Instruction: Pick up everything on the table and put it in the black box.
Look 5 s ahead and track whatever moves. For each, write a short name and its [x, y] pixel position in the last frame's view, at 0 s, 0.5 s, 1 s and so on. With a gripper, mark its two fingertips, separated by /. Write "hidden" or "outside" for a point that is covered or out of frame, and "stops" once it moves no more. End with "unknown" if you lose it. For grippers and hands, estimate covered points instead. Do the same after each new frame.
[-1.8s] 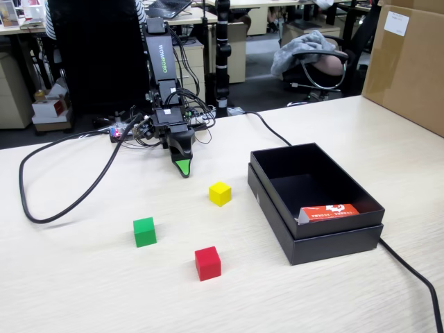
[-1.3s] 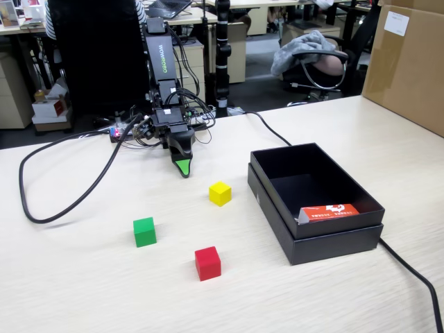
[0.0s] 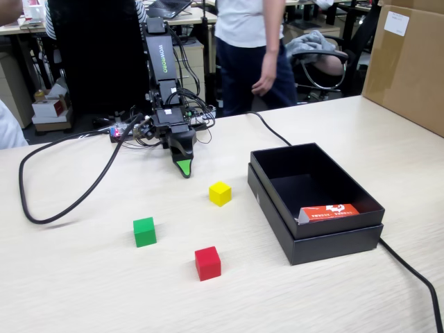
yellow cube: [220, 194] [220, 194] [220, 194] [220, 194] [220, 194] [220, 194] [248, 174] [275, 154] [295, 156] [293, 180] [293, 185]
black robot gripper: [187, 177]/[189, 157] [190, 166]/[200, 163] [202, 168]/[219, 178] [211, 175]/[233, 192] [213, 183]/[234, 199] [214, 191]/[232, 204] [242, 172]/[261, 181] [269, 152]/[290, 159] [288, 152]/[310, 157] [286, 172]/[315, 171] [237, 135]/[257, 124]

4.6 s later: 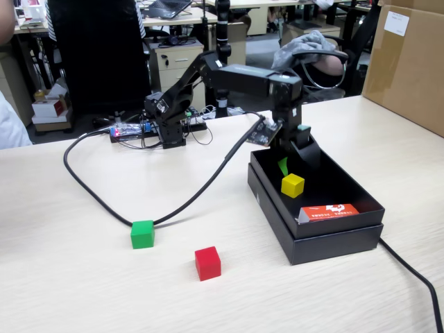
green cube: [143, 234] [143, 234] [143, 234] [143, 234] [146, 230] [159, 207] [247, 123] [280, 166] [282, 185] [282, 191] [282, 191]
black robot gripper: [286, 176]/[316, 174] [225, 124]/[242, 111] [149, 184]/[137, 198] [147, 214]/[134, 233] [147, 224]/[143, 243] [158, 204]/[161, 219] [241, 126]/[259, 130] [275, 165]/[296, 169] [272, 176]/[294, 185] [257, 165]/[283, 164] [226, 182]/[244, 181]

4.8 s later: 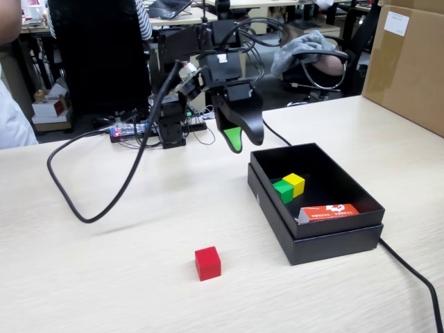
red cube: [208, 264] [208, 264] [208, 264] [206, 253] [211, 226] [269, 151] [311, 180] [322, 195] [325, 197] stops
black robot gripper: [237, 152]/[258, 144] [210, 228]/[223, 236] [204, 250]/[220, 260] [200, 252]/[206, 266] [203, 232]/[208, 243] [258, 159]/[273, 161] [286, 171]/[313, 172] [269, 152]/[295, 144] [228, 142]/[243, 127] [185, 163]/[187, 148] [176, 174]/[177, 156]

